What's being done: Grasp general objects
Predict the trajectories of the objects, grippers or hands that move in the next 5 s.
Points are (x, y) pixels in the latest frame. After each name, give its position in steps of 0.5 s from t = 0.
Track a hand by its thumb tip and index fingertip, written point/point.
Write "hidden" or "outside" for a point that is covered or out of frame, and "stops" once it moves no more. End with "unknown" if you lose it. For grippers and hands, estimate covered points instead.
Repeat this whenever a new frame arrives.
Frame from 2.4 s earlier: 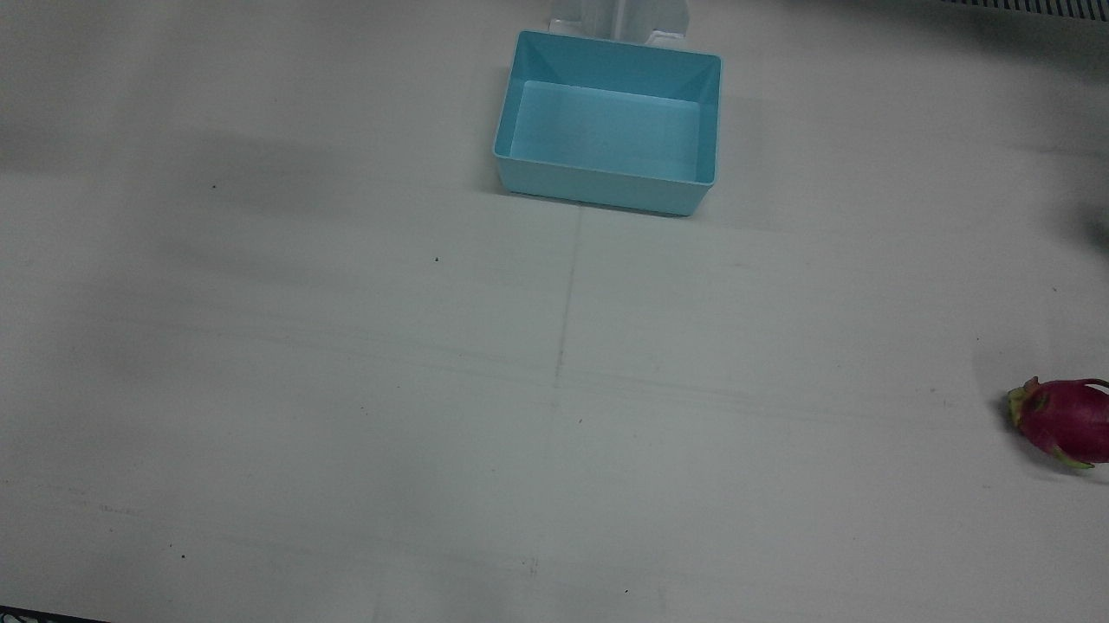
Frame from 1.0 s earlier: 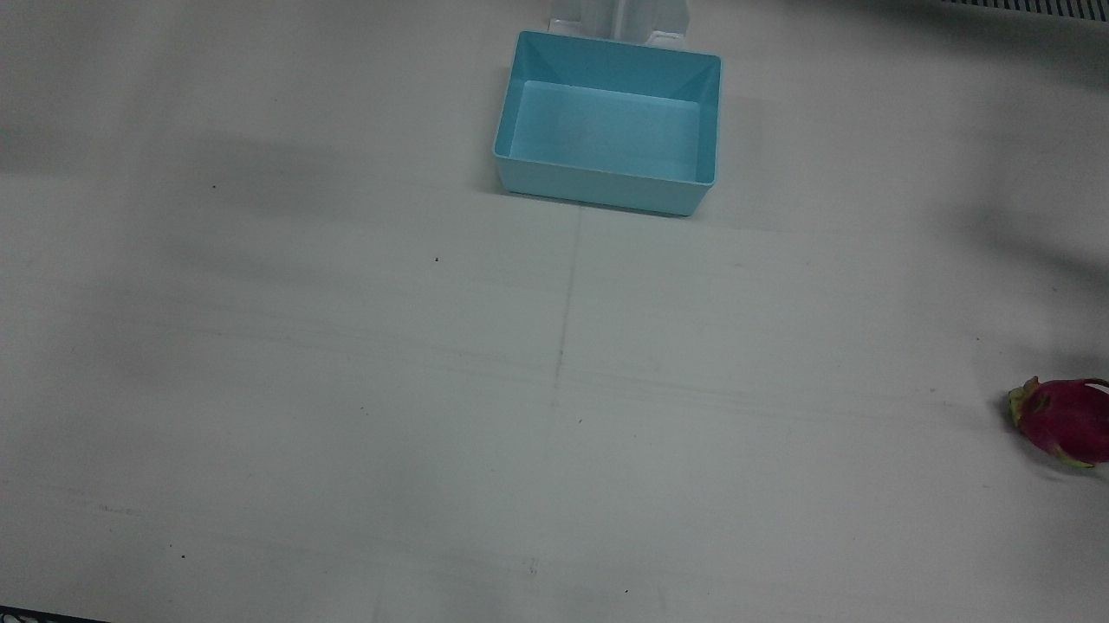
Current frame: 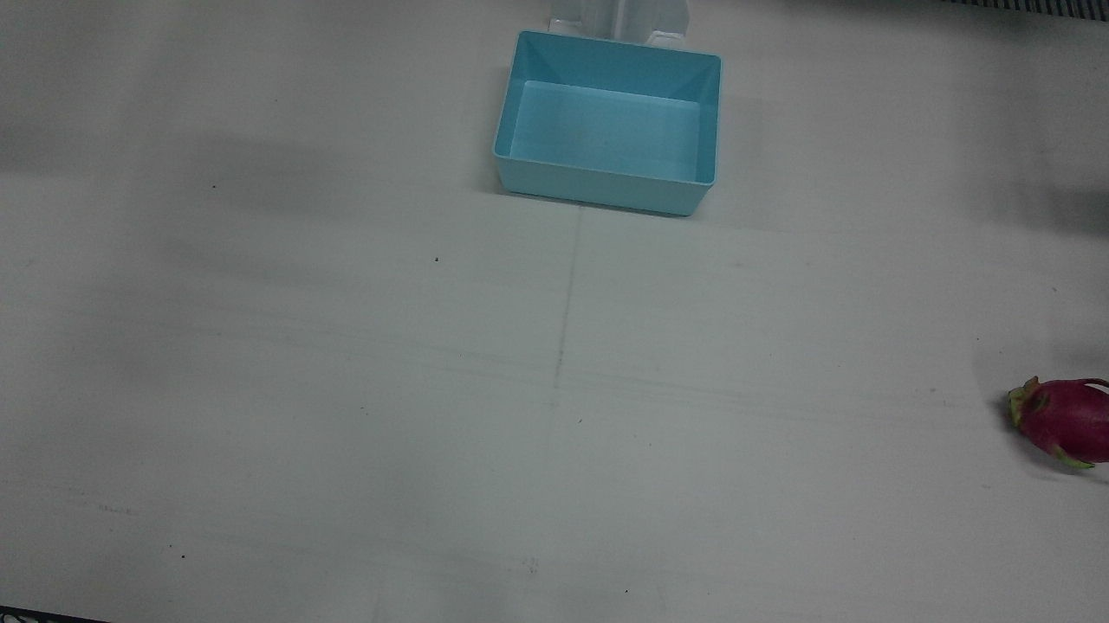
pink dragon fruit: (1071, 422) (1071, 422) (1071, 422) (1071, 422) (1071, 422) (1071, 422) (1071, 420) (1067, 416) (1058, 411) (1050, 406) (1051, 405)
white five-fingered robot hand: outside outside outside outside outside (1065, 339)/(1091, 481) (1046, 343)/(1071, 482) (1029, 344)/(1053, 481) (1015, 343)/(1040, 478) (1002, 343)/(1026, 475) (1004, 361)/(1025, 459)

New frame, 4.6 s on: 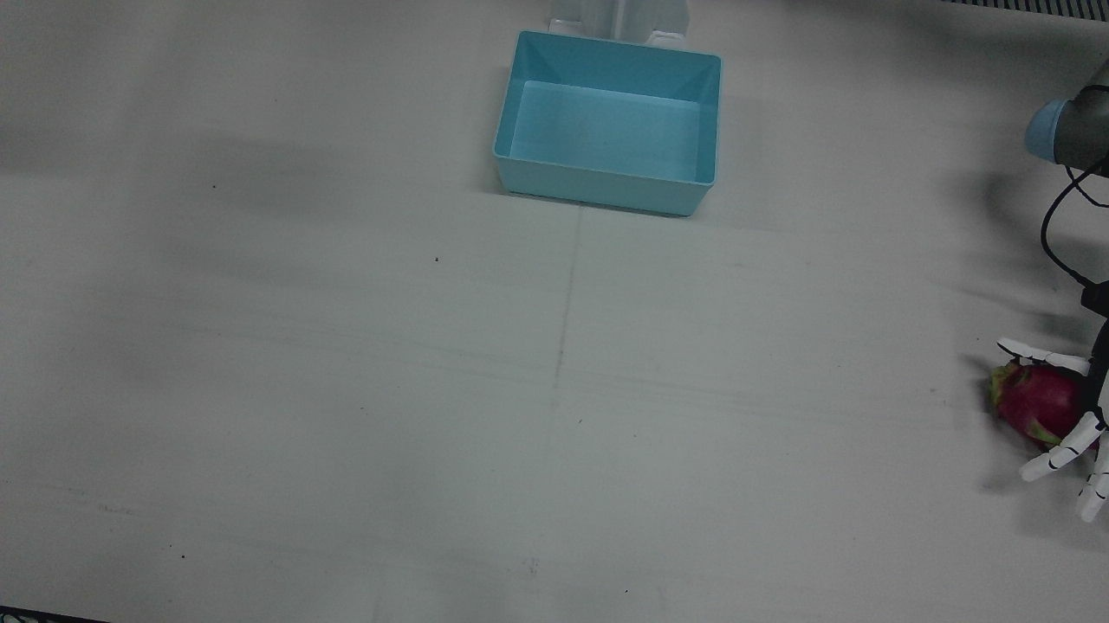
pink dragon fruit: (1048, 405) (1052, 405) (1056, 405) (1080, 401) (1099, 397) stops
white five-fingered robot hand: (1000, 343)/(1024, 474) (1004, 364)/(1025, 456) (1009, 386)/(1026, 438) (1023, 393)/(1046, 411) (1034, 391)/(1063, 394) (1033, 358)/(1065, 418) (1032, 325)/(1067, 441) (1039, 320)/(1081, 454) (1052, 330)/(1101, 461) (1067, 332)/(1107, 461) (1079, 329)/(1107, 457)

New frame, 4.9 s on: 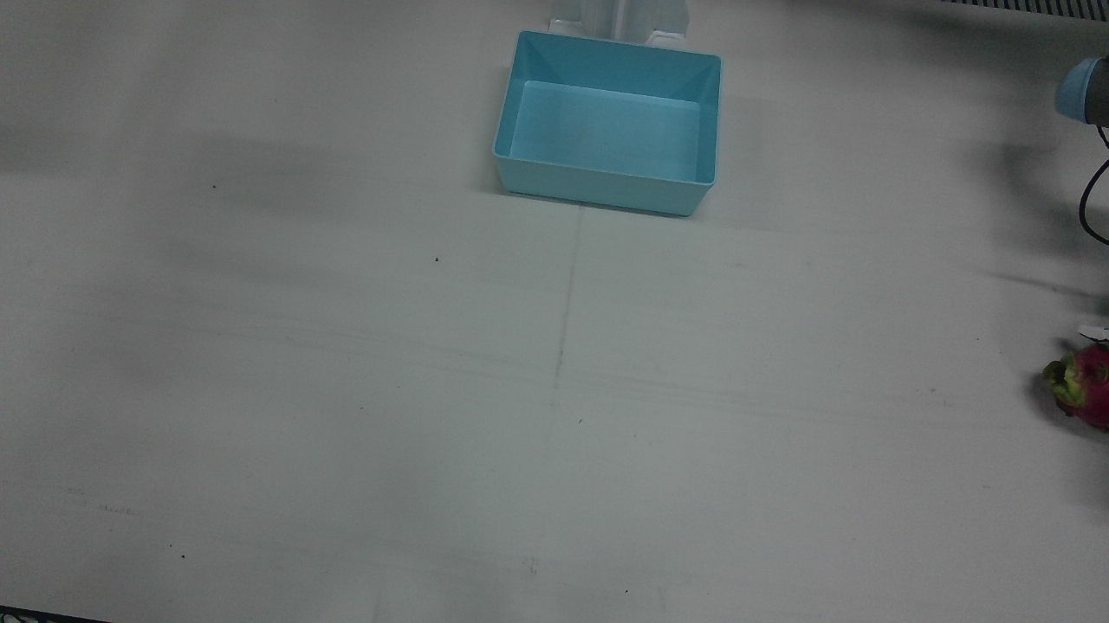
pink dragon fruit: (1102, 389) (1102, 389) (1102, 389) (1102, 389) (1099, 393) (1097, 396) (1095, 396) (1093, 393) (1080, 380) (1050, 353) (968, 268)
white five-fingered robot hand: (1080, 329)/(1107, 457) (1076, 330)/(1107, 456) (1073, 331)/(1107, 455) (1069, 332)/(1107, 453) (1063, 336)/(1107, 457) (1057, 339)/(1107, 460) (1048, 336)/(1102, 456) (1049, 332)/(1093, 445) (1038, 318)/(1073, 429) (1010, 285)/(1035, 404) (956, 202)/(936, 312)

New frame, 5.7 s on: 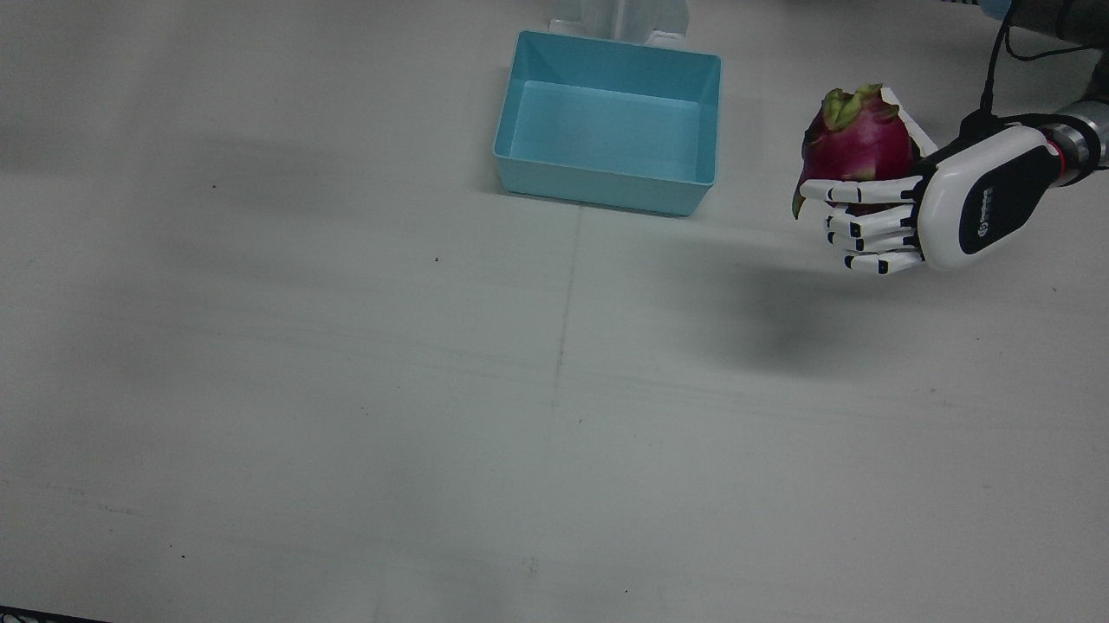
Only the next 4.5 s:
pink dragon fruit: (858, 154) (801, 89) (760, 46) (741, 36) (709, 23) (677, 11) (649, 18) (626, 53) (604, 88) (591, 107)
white five-fingered robot hand: (884, 90)/(802, 189) (834, 38)/(746, 108) (797, 5)/(706, 54) (781, 0)/(689, 40) (748, 0)/(659, 24) (715, 0)/(629, 9) (685, 0)/(601, 0) (658, 0)/(574, 0) (630, 0)/(548, 0) (615, 0)/(534, 0)

